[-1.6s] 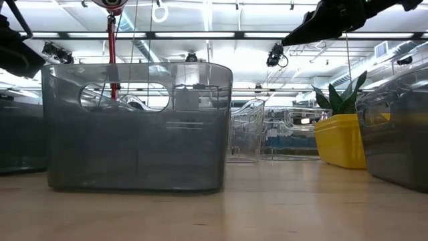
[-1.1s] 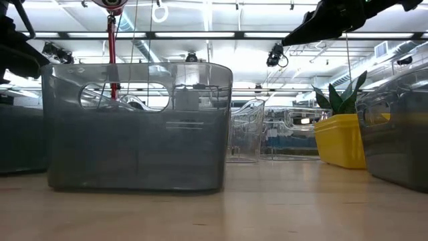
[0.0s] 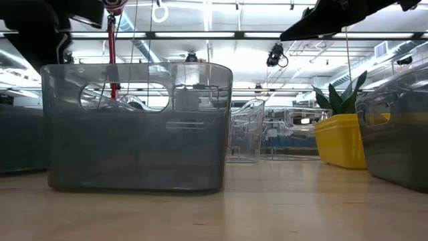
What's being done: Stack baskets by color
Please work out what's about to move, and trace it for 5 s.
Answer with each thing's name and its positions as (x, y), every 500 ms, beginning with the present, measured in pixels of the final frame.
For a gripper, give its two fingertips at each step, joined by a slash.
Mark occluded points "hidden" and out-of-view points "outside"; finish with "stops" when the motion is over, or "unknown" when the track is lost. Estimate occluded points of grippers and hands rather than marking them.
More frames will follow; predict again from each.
smoky gray plastic basket: (137, 127) (137, 127) (137, 127) (137, 127) (137, 127) (137, 127) (137, 127) (133, 112) (123, 76) (113, 39) (93, 29)
robot's left gripper: (61, 89)/(57, 91) (61, 119)/(56, 124) (27, 112)/(21, 118) (109, 71)/(104, 62) outside (168, 42)/outside (151, 98)/(134, 78) (126, 155)/(106, 154) (94, 131)/(92, 130) outside outside

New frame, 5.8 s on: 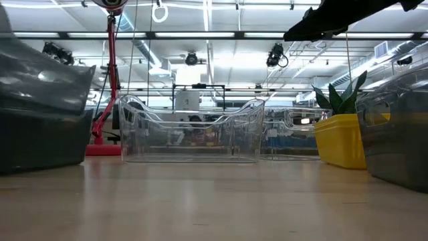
smoky gray plastic basket: (37, 80) (33, 124) (33, 129) stops
smoky gray plastic basket: (400, 131) (400, 131) (400, 131) (400, 131) (400, 131) (400, 131) (360, 131) (321, 131) stops
robot's left gripper: outside outside outside (80, 44)/(61, 21) (154, 23)/(141, 2) (181, 18)/(171, 1) (169, 12)/outside (135, 34)/(118, 12) (188, 34)/(180, 12) (232, 54)/(226, 31) (224, 96)/(214, 95)
robot's right gripper: (289, 33)/(283, 38) (290, 34)/(284, 39) (298, 40)/(289, 47) (330, 65)/(315, 73) (376, 82)/(357, 92) (377, 92)/(354, 95) (372, 123)/(341, 115) (241, 79)/(236, 72) (312, 77)/(296, 76) (342, 99)/(321, 96) (351, 85)/(326, 87)

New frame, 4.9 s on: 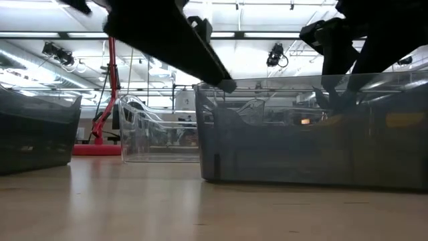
smoky gray plastic basket: (321, 131) (324, 130) (327, 129) (328, 129) (328, 129) (328, 129) (319, 128) (288, 121) (221, 78) (156, 32) (106, 21)
robot's left gripper: (233, 87)/(222, 79) (214, 103)/(208, 108) (217, 99)/(216, 104) (246, 47)/(248, 28) (261, 31)/(261, 4) (264, 62)/(259, 42) (253, 104)/(242, 98) (225, 117)/(223, 117) (133, 30)/(131, 30) outside outside
robot's right gripper: (350, 90)/(326, 90) (372, 99)/(335, 102) (343, 33)/(303, 52) (344, 23)/(317, 35) (367, 47)/(341, 55) (363, 33)/(340, 41) (345, 4)/(327, 14) (344, 13)/(326, 22) (316, 20)/(307, 23) (298, 17)/(293, 19) outside/(294, 6)

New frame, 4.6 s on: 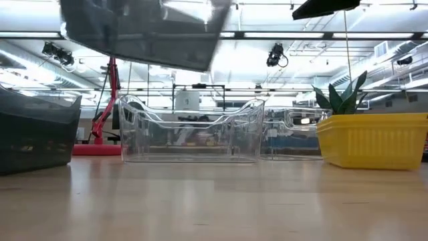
smoky gray plastic basket: (33, 129) (33, 129) (33, 129) (31, 129) (26, 129) (25, 129) (23, 129) (21, 128) (17, 127) stops
smoky gray plastic basket: (33, 141) (33, 141) (33, 141) (30, 141) (25, 141) (23, 141) (22, 142) (20, 142) (16, 141) stops
smoky gray plastic basket: (144, 23) (96, 20) (49, 16) (29, 32) (27, 58) (26, 72) (25, 85) (22, 94) (18, 103) (16, 107) (16, 107)
robot's right gripper: (297, 14)/(292, 17) outside/(290, 1) outside/(259, 6) outside outside outside outside outside outside outside (236, 6)/(234, 7)

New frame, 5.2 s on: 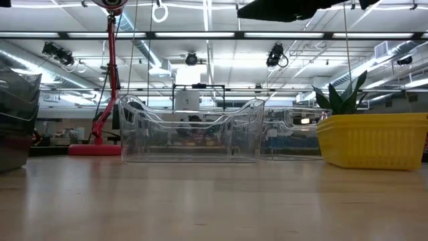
clear plastic basket: (191, 133) (191, 133) (191, 133) (191, 133) (191, 133) (191, 133) (191, 133) (191, 133) (191, 133) (192, 101) (193, 73)
robot's left gripper: outside outside outside (5, 82)/outside (130, 56)/(136, 48) (161, 88)/(166, 79) (183, 109)/(186, 99) (202, 122)/(205, 116) (198, 142)/(199, 142) (194, 111)/(194, 110) (198, 74)/(198, 74)
robot's right gripper: (239, 16)/(237, 15) (248, 17)/(244, 19) (249, 15)/(244, 17) (250, 18)/(245, 21) (259, 46)/(254, 49) (255, 73)/(251, 75) (254, 64)/(252, 62) (254, 60)/(252, 58) (253, 55)/(253, 53) (256, 59)/(255, 57) (263, 55)/(263, 53)

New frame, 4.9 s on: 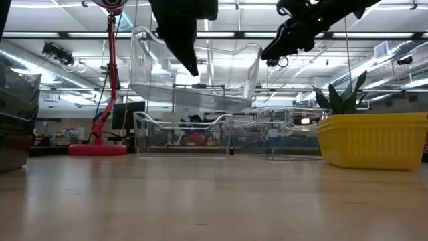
clear plastic basket: (194, 72) (191, 76) (189, 84) (189, 86) (189, 89) (187, 92) (186, 100) (185, 113) (183, 126) stops
robot's left gripper: (198, 75)/(198, 75) (195, 83)/(195, 83) (193, 89)/(193, 89) (193, 91)/(193, 91) (192, 94)/(192, 94) (189, 96)/(189, 96) (193, 97)/(193, 97) (187, 104)/(187, 104) (195, 99)/(195, 99) (248, 80)/(252, 79) (283, 85)/(290, 83)
robot's right gripper: (261, 58)/(260, 56) (275, 55)/(273, 55) (281, 51)/(279, 51) (281, 47)/(278, 48) (283, 43)/(279, 44) (283, 41)/(280, 43) (283, 41)/(280, 43) (285, 39)/(280, 40) (284, 40)/(280, 42) (290, 62)/(289, 63) (304, 62)/(305, 63)

